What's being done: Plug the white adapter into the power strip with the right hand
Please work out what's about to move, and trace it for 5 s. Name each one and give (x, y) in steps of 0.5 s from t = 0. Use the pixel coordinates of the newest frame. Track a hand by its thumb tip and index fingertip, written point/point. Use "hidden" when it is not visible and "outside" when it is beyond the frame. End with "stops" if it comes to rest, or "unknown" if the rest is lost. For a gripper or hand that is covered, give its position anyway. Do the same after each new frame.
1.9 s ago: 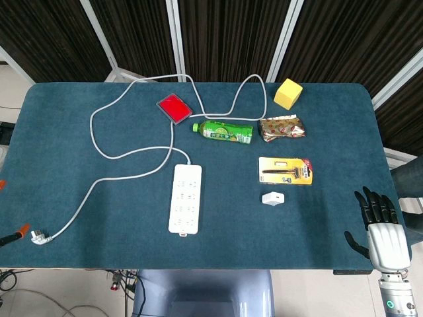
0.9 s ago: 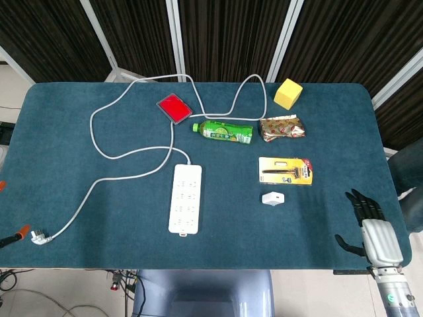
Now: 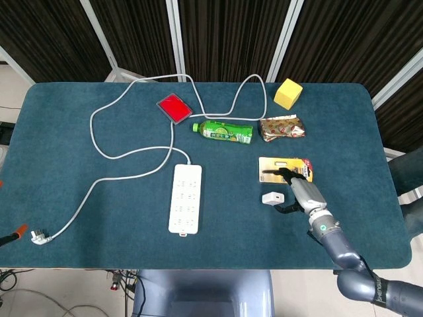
white adapter: (273, 199) (273, 199) (273, 199) (273, 199) (273, 198) (270, 196) (261, 191) (249, 186) (232, 182) (218, 181) (209, 180)
right robot hand: (274, 206)/(273, 172) (273, 207)/(272, 181) (272, 207)/(271, 186) (273, 204)/(272, 190) (271, 204)/(270, 191) (269, 201)/(267, 189) (260, 197)/(256, 183) (248, 193)/(242, 179) (230, 190)/(226, 174) (216, 189)/(214, 173) (207, 188)/(205, 172)

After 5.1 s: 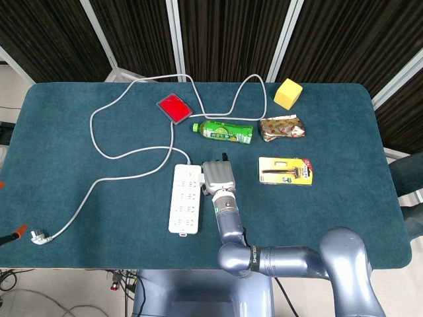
white adapter: (207, 179) (202, 179) (198, 180) (197, 181) hidden hidden hidden hidden hidden hidden (190, 187)
white power strip: (185, 199) (185, 199) (185, 199) (185, 200) (182, 201) (181, 202) (180, 203) stops
right robot hand: (205, 188)/(204, 172) (200, 188)/(198, 172) (196, 188)/(194, 172) (195, 189)/(193, 173) (191, 190)/(188, 174) (186, 191)/(183, 175) (184, 193)/(180, 177) (183, 193)/(179, 178) (183, 195)/(178, 177) (184, 195)/(175, 170) (191, 193)/(181, 156)

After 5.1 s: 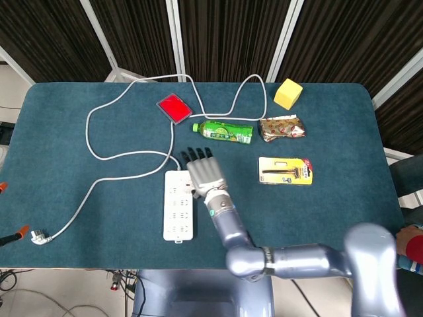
right robot hand: (193, 192)/(182, 153) (219, 182)/(213, 147) (221, 182)/(219, 159) (223, 182)/(219, 170) (215, 192)/(210, 183) (201, 197)/(195, 188) (189, 197)/(183, 187) (184, 197)/(178, 186) (182, 197)/(176, 187) (180, 196)/(174, 186) (178, 197)/(172, 188)

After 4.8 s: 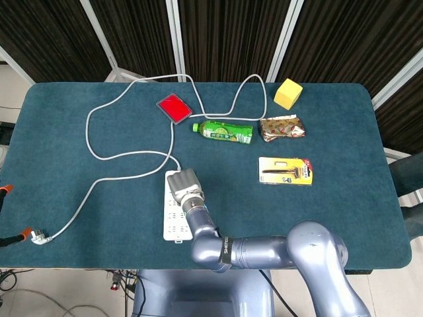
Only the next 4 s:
right robot hand: (178, 197)/(172, 188) (177, 197)/(171, 187) (176, 197)/(170, 187) (174, 196)/(168, 186) (173, 194)/(169, 184) (181, 181)/(178, 169) (212, 176)/(208, 152) (259, 205)/(249, 157) (321, 231)/(322, 186)

